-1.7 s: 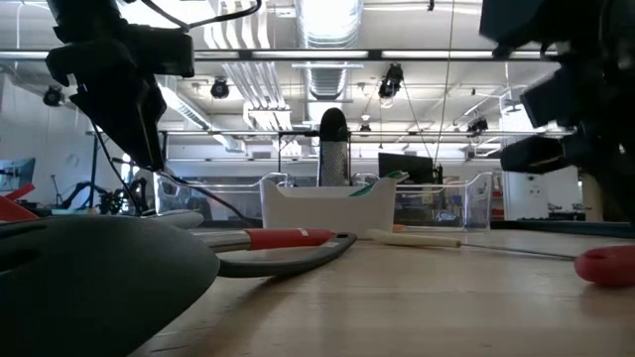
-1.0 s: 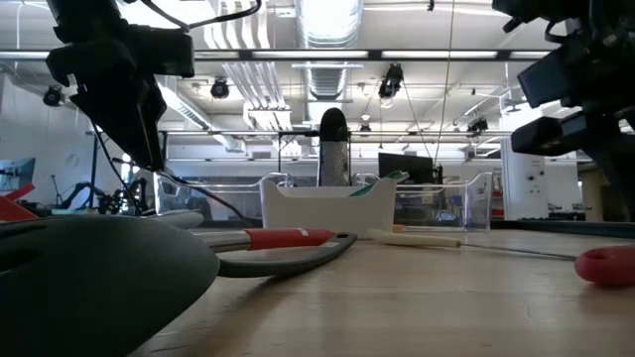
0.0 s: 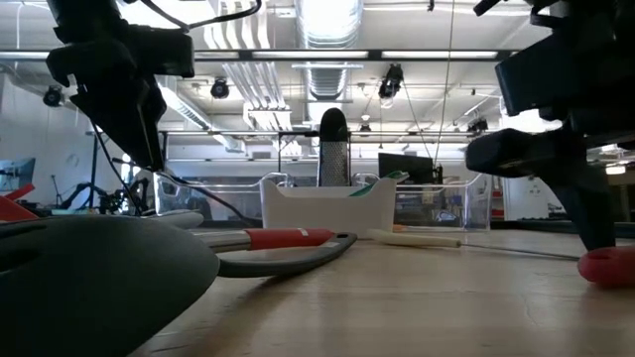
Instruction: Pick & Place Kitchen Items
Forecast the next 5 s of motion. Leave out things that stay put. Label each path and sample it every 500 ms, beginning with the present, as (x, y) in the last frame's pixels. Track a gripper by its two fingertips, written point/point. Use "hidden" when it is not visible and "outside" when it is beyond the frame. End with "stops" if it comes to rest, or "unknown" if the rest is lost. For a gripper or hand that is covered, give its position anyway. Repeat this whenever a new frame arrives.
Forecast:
red serving spoon: (617, 267) (596, 176) (542, 99) (476, 69) (425, 63) (405, 51) (405, 50) (390, 44) (315, 43) (239, 71) (225, 114)
robot's left gripper: (159, 165)/(147, 163) (159, 165)/(147, 163) (161, 164)/(150, 159) (264, 96)/(263, 72) outside outside outside outside outside (206, 8)/(212, 7) (205, 63)/(210, 60)
robot's right gripper: outside/(621, 307) (619, 252)/(589, 249) (519, 53)/(504, 60) (440, 31)/(433, 34) outside outside outside outside outside outside/(425, 3) outside/(421, 3)

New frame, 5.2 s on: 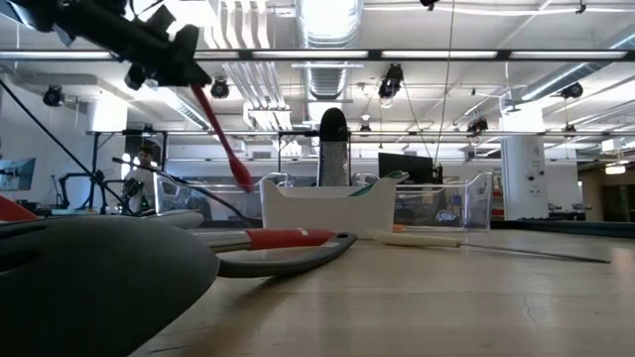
red serving spoon: (219, 132) (233, 148) (247, 165) (232, 180) (224, 189) (220, 193) stops
robot's left gripper: (204, 82)/(210, 79) (222, 109)/(226, 106) (236, 123)/(241, 121) (227, 140)/(235, 137) (218, 150)/(231, 146) (238, 86)/(246, 76) (209, 80)/(209, 65) (146, 114)/(134, 99) (93, 186)/(83, 181) (57, 213)/(34, 210) (50, 230)/(18, 227)

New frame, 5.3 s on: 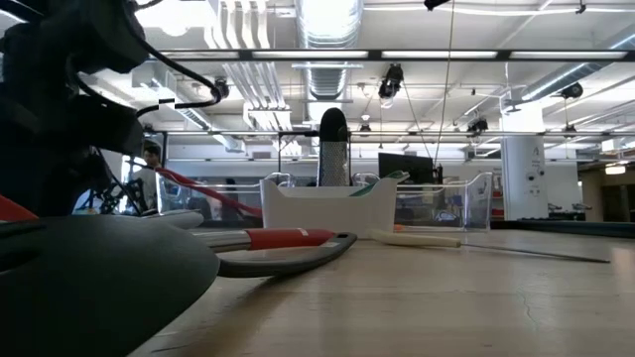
dark-handled knife: hidden hidden hidden (137, 161) (230, 112) (303, 105) (365, 133) (362, 164) (347, 183) (337, 198) hidden
robot's left gripper: (47, 245)/(17, 243) (38, 262)/(21, 264) (47, 260)/(45, 260) (88, 198)/(87, 198) (215, 125)/(214, 125) (292, 117)/(292, 117) (354, 142)/(354, 143) (350, 176)/(350, 177) (334, 195)/(334, 196) (334, 202)/(333, 203) (339, 198)/(336, 201)
robot's right gripper: (429, 2)/(427, 6) (429, 1)/(427, 6) (428, 2)/(427, 7) (428, 2)/(427, 6) (428, 1)/(427, 6) (428, 1)/(426, 6) (435, 7)/(433, 12) (442, 14)/(440, 18) stops

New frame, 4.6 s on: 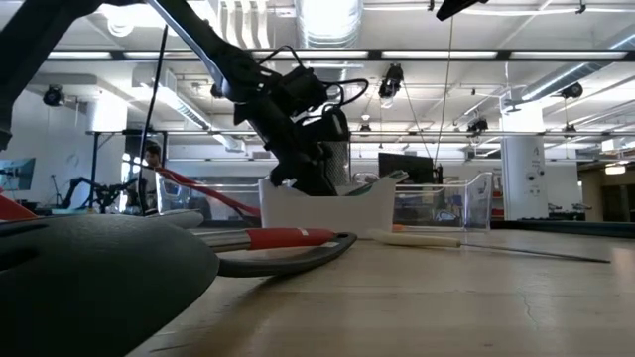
robot's left gripper: (334, 205)/(334, 206) (337, 194)/(335, 198) (323, 124)/(321, 125) (252, 72)/(248, 62) (151, 82)/(133, 67) (138, 160)/(136, 158) (156, 181)/(150, 185) (159, 211)/(150, 215) (153, 241)/(145, 247) (156, 243)/(152, 249) (153, 244)/(151, 248)

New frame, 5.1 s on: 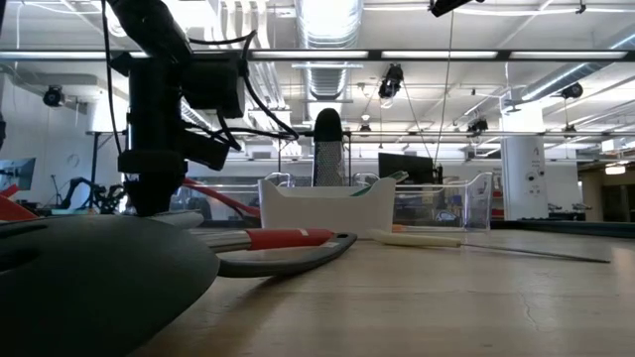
red silicone spatula: hidden (121, 222) (123, 212) (124, 207) (128, 203) (136, 197) (153, 186) (169, 175) (193, 163) (269, 125) (374, 87)
robot's left gripper: (152, 243)/(150, 248) (157, 215)/(157, 215) (161, 194)/(161, 194) (161, 194)/(161, 194) (173, 186)/(173, 186) (176, 184)/(176, 184) (192, 169)/(192, 169) (209, 153)/(209, 153) (213, 151)/(212, 150) (201, 160)/(195, 157) (203, 160)/(198, 156)
robot's right gripper: (437, 10)/(434, 14) (437, 10)/(434, 15) (437, 10)/(434, 14) outside/(406, 7) (350, 48)/(348, 57) (266, 133)/(270, 138) (222, 161)/(228, 164) (230, 164)/(233, 165) (235, 166)/(235, 166) (311, 133)/(311, 133) (432, 86)/(433, 86)

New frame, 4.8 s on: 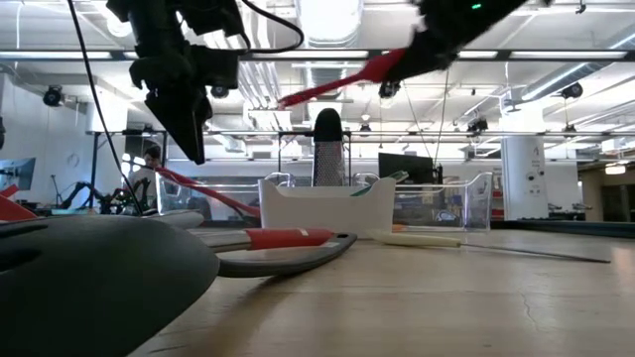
red silicone spatula: (350, 79) (410, 98) (438, 96) (446, 79) (450, 64) (440, 57) (434, 53) (434, 50) (436, 18) hidden (413, 1)
robot's left gripper: (200, 161)/(194, 158) (217, 155)/(214, 150) (292, 106)/(294, 103) (320, 97)/(322, 94) (380, 105)/(382, 101) (396, 96)/(399, 88) (401, 97)/(401, 97) (402, 94)/(403, 94) (438, 54)/(439, 53) outside outside
robot's right gripper: (382, 84)/(382, 84) (464, 100)/(465, 100) (459, 80)/(459, 80) (496, 44)/(495, 45) (499, 37)/(499, 38) (490, 31)/(489, 32) (485, 28)/(485, 29) outside outside (475, 2)/(473, 6) outside

